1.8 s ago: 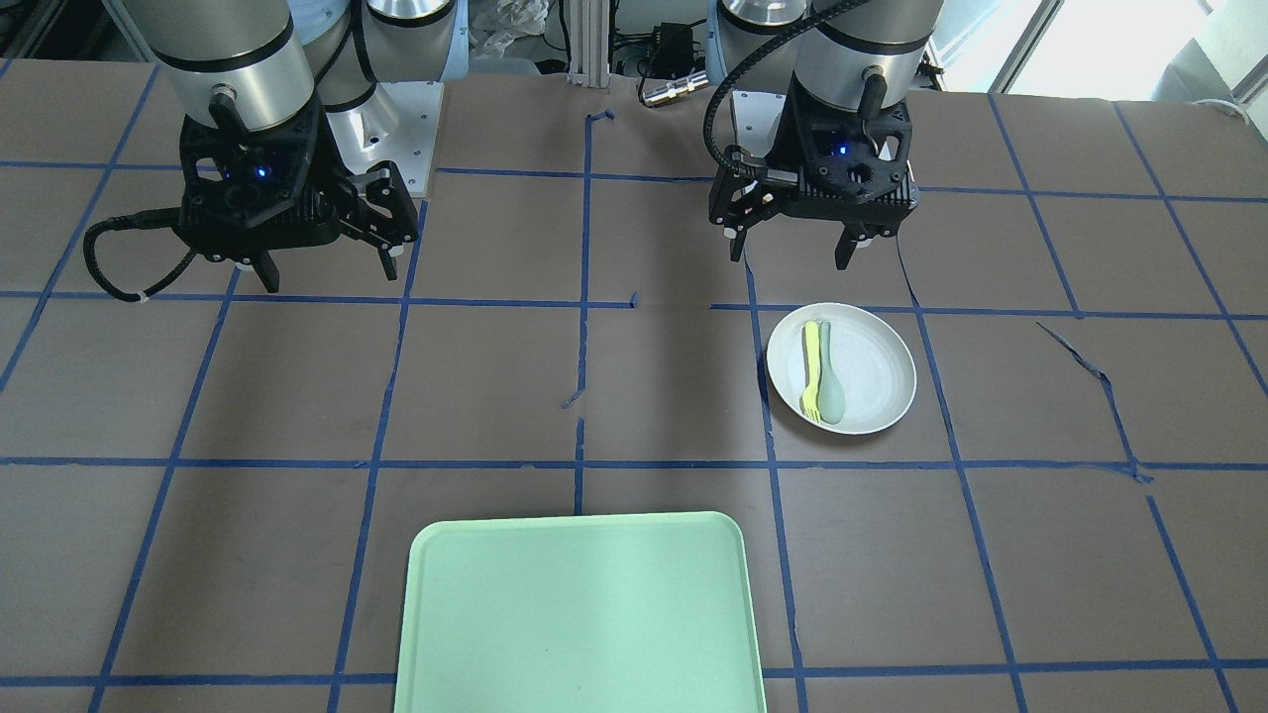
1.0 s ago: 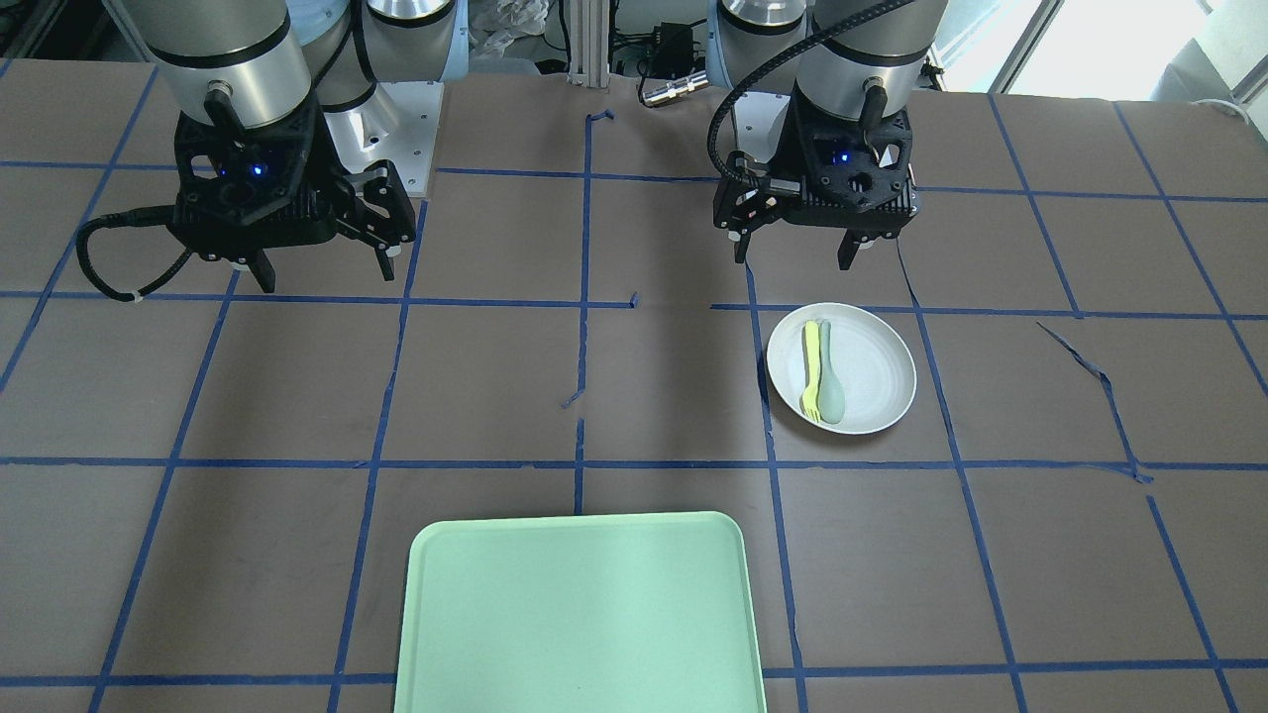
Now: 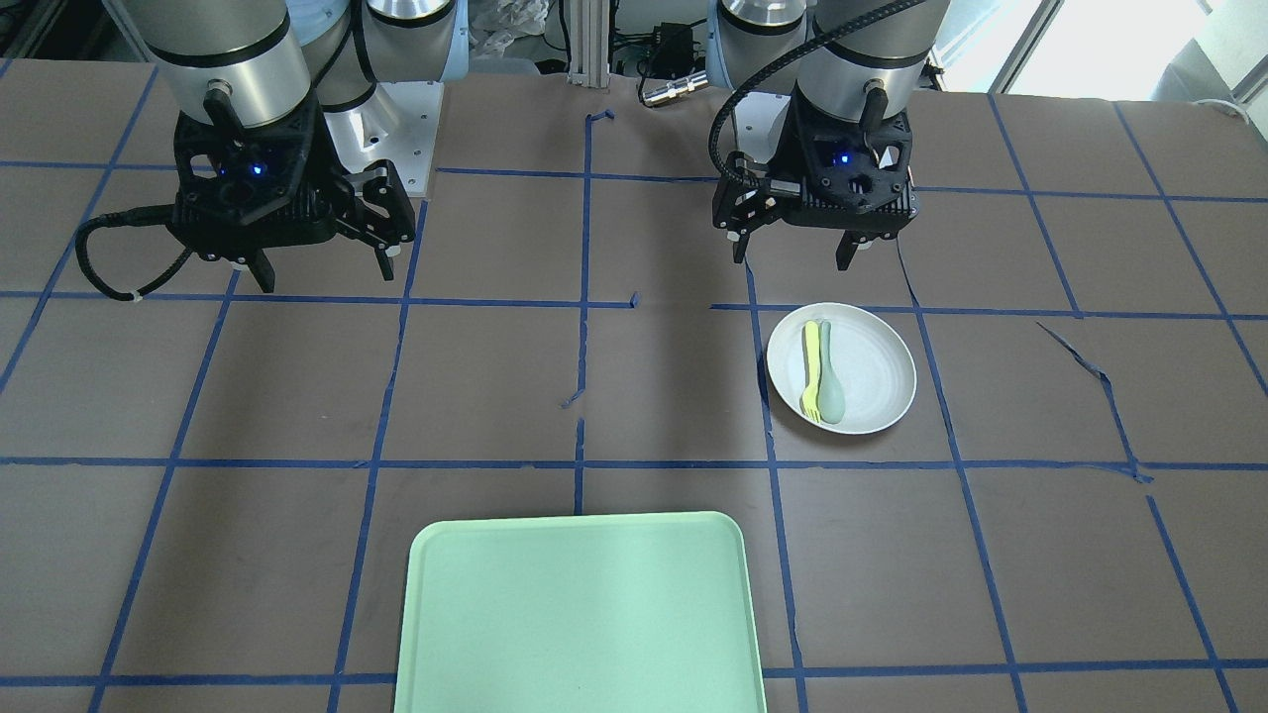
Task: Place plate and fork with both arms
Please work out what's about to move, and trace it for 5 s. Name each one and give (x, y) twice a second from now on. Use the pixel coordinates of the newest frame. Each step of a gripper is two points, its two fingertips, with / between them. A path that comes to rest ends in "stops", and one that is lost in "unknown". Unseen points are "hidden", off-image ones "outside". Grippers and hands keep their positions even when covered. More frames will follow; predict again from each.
white round plate: (842, 368) (842, 368) (842, 368) (842, 368) (842, 368) (843, 374) (843, 381) (828, 410) (780, 485) (715, 549) (641, 608)
yellow plastic fork: (810, 370) (810, 370) (810, 370) (810, 370) (810, 370) (812, 377) (813, 385) (798, 414) (748, 489) (685, 554) (615, 614)
pale green spoon: (830, 376) (830, 376) (830, 376) (830, 376) (830, 376) (831, 381) (833, 386) (819, 413) (771, 486) (709, 550) (640, 609)
robot's left gripper: (834, 265)/(740, 258) (837, 268)/(743, 262) (916, 310)/(833, 306) (950, 357)/(886, 353) (932, 365)/(879, 362) (908, 367)/(891, 366) (903, 372)/(899, 371) (911, 389)/(908, 389) (876, 458)/(873, 458) (766, 576)/(763, 576) (681, 651)/(677, 652)

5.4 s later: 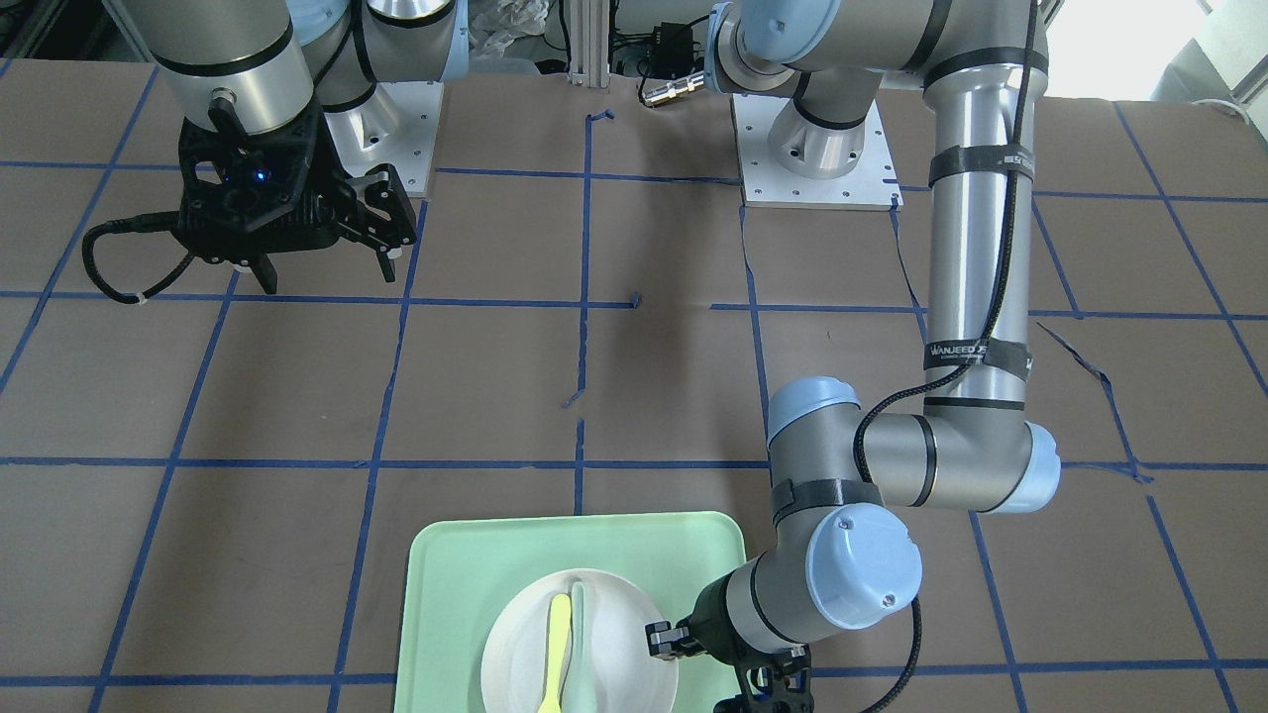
robot's left gripper: (666, 651)/(663, 651) (666, 631)/(660, 631) (740, 596)/(683, 602) (832, 435)/(741, 444) (839, 305)/(746, 312) (836, 287)/(745, 294) (836, 289)/(745, 297) (836, 285)/(745, 292) stops
robot's right gripper: (388, 276)/(279, 287) (388, 276)/(279, 287) (388, 276)/(279, 287) (388, 276)/(280, 286) (389, 276)/(281, 286) (410, 355)/(299, 368) (491, 516)/(390, 529) (558, 621)/(467, 628) (583, 633)/(512, 638) (576, 627)/(529, 630) (573, 621)/(528, 624)

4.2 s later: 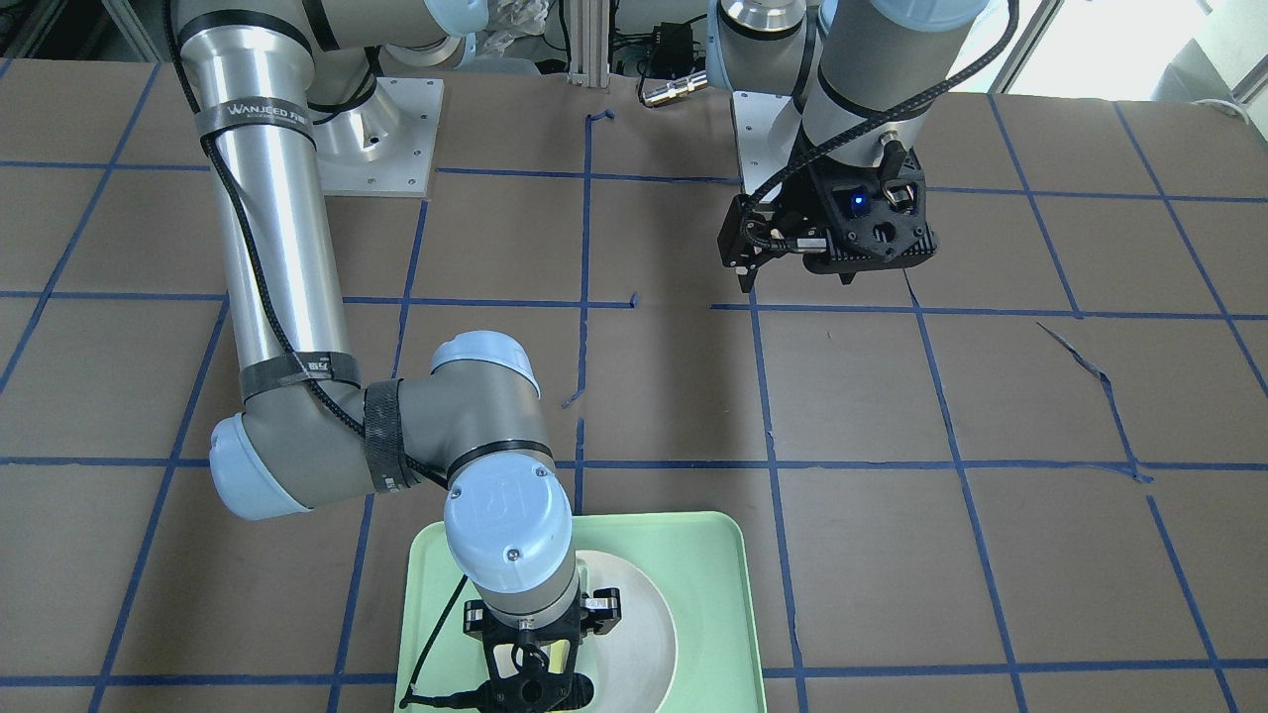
yellow plastic fork: (557, 646) (557, 646) (557, 646) (557, 646) (554, 649) (551, 653) (533, 655) (498, 654) (462, 652) (450, 652) (450, 652)
robot's right gripper: (579, 632)/(524, 637) (575, 623)/(529, 626) (571, 619)/(528, 622) (569, 617)/(526, 619) (576, 613)/(534, 616) (564, 611)/(531, 612) (558, 608)/(538, 609) (507, 623)/(486, 626) (456, 620)/(435, 623) (472, 592)/(412, 600) (398, 494)/(305, 505)

